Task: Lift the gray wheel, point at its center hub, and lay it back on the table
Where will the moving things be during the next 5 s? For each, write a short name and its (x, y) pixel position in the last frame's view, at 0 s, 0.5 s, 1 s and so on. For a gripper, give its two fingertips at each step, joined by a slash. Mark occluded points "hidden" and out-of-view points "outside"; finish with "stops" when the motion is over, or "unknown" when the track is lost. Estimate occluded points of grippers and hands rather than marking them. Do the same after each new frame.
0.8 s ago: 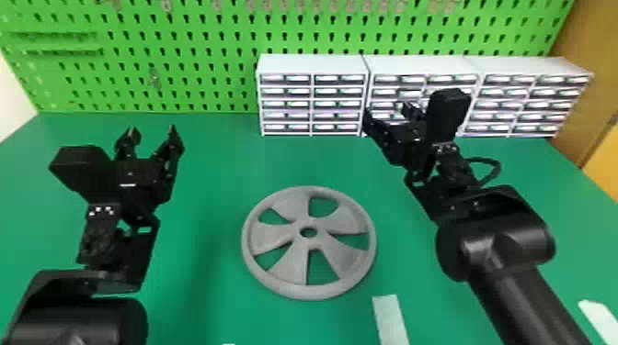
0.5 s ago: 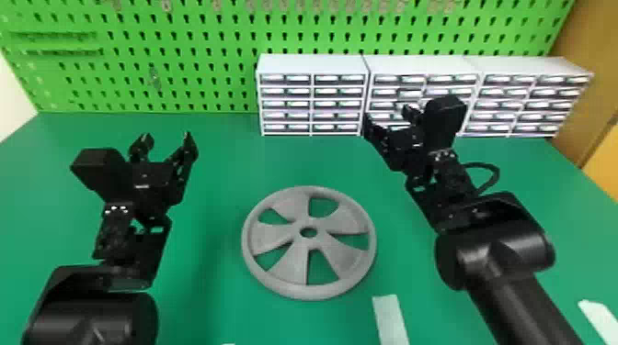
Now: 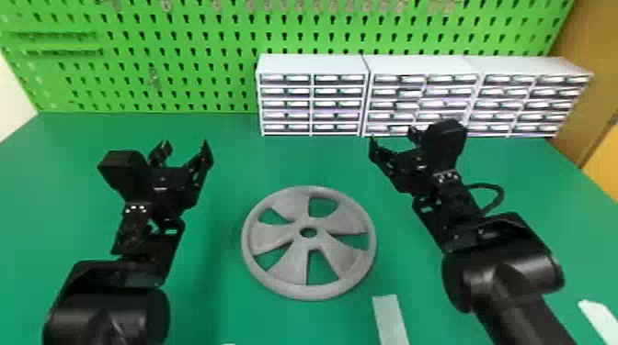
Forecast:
robot's left gripper: (174, 142)/(208, 141) (183, 146)/(215, 145) (178, 138)/(211, 137) (165, 15)/(206, 18) outside outside stops
robot's right gripper: (374, 135)/(407, 128) (377, 145)/(410, 138) (385, 135)/(419, 129) (400, 16)/(443, 7) outside outside stops

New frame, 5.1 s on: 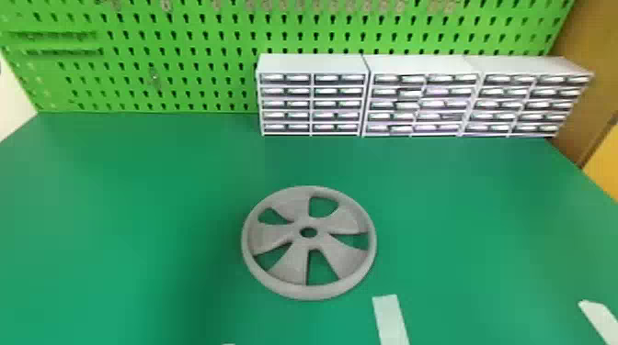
robot's left gripper: outside outside outside outside outside outside outside (167, 81)/(203, 78) (163, 151)/(196, 145) (172, 146)/(205, 143) (180, 137)/(213, 137)
robot's right gripper: outside outside outside outside outside outside outside (428, 80)/(465, 80) (419, 121)/(454, 120) (409, 132)/(443, 129) (418, 133)/(453, 131)

